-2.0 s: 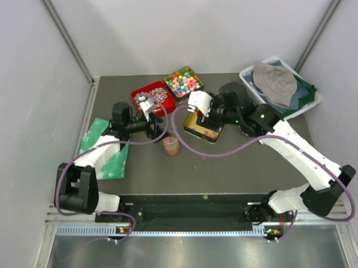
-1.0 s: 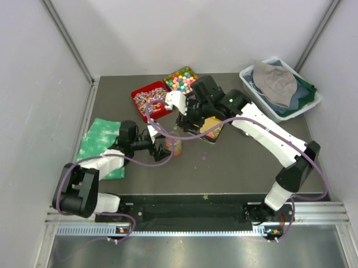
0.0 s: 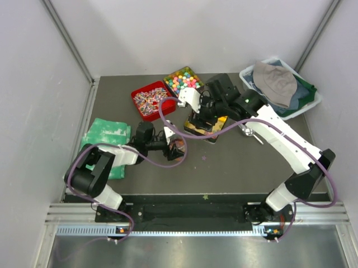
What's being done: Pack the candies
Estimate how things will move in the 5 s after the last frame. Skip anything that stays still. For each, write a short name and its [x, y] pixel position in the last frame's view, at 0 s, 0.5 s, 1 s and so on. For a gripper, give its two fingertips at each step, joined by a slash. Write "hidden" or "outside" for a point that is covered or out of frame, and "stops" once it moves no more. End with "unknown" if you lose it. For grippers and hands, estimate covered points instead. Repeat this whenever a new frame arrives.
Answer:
clear candy jar: [178, 149] [189, 152] [200, 156] [200, 157] [200, 159] stops
red jar lid: hidden hidden [209, 135] [209, 139] [205, 147] [201, 152] stops
robot's left gripper: [183, 142]/[186, 154] [198, 145]/[200, 158] [205, 146]/[207, 162] [201, 150]/[203, 167] [197, 155]/[200, 171] stops
robot's right gripper: [197, 126]/[200, 112] [206, 132]/[209, 119] [211, 139]/[213, 126] [211, 145]/[213, 132] [206, 152]/[206, 140] [202, 158]/[202, 146] [201, 157]/[200, 146] [200, 158]/[200, 146] stops

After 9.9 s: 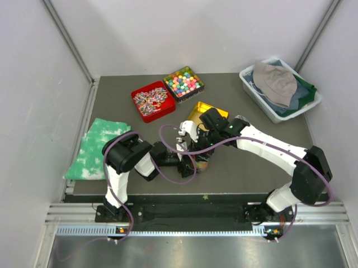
robot's right gripper: [196, 159]/[199, 147] [202, 168]/[205, 150] [209, 162]/[208, 143] [208, 158]/[204, 139] [207, 162]/[203, 143] [202, 159]/[199, 143] [200, 159]/[199, 147] [199, 158]/[201, 147] [199, 164]/[202, 148] [206, 167]/[206, 148] [205, 158]/[200, 139]

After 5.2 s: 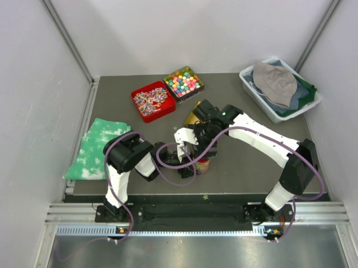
robot's right gripper: [205, 158]/[199, 139] [208, 162]/[201, 143] [206, 160]/[201, 147] [204, 160]/[203, 149] [199, 159]/[202, 149] [197, 168]/[202, 149] [207, 169]/[205, 149] [206, 160]/[200, 141] [205, 160]/[201, 149] [203, 161]/[203, 150] [199, 160]/[203, 150]

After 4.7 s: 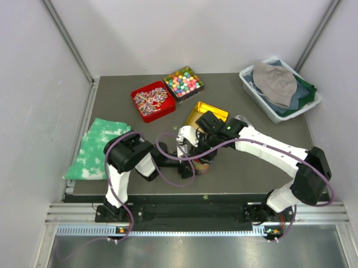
robot's right gripper: [202, 161]/[204, 150] [196, 166]/[202, 148] [205, 168]/[205, 149] [206, 160]/[200, 141] [205, 160]/[200, 148] [202, 162]/[199, 151] [204, 165]/[199, 148] [204, 162]/[200, 149] [201, 161]/[200, 149] [197, 159]/[203, 148] [195, 164]/[204, 147]

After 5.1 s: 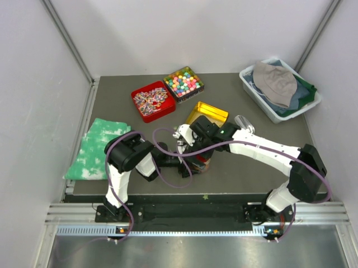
clear candy jar: [201, 162] [201, 162] [201, 162] [201, 162] [201, 162] [201, 161] [200, 159] [199, 155] stops
red jar lid: [201, 156] [201, 155] [201, 155] [201, 155] [201, 155] [201, 155] hidden hidden hidden [199, 146] [199, 146]
robot's left gripper: [199, 158]/[201, 171] [199, 158]/[201, 171] [199, 158]/[201, 171] [199, 158]/[201, 171] [199, 158]/[201, 171] [199, 158]/[201, 171] [198, 155]/[201, 168] [195, 152]/[200, 164] [195, 152]/[200, 164] [195, 149]/[201, 166] [188, 149]/[196, 165]
robot's right gripper: [196, 165]/[204, 148] [206, 163]/[204, 144] [207, 162]/[201, 143] [205, 161]/[200, 145] [203, 159]/[201, 149] [201, 160]/[203, 149] [198, 156]/[203, 146] [195, 152]/[202, 143] [195, 154]/[205, 139] [195, 152]/[206, 136] [200, 141]/[211, 125]

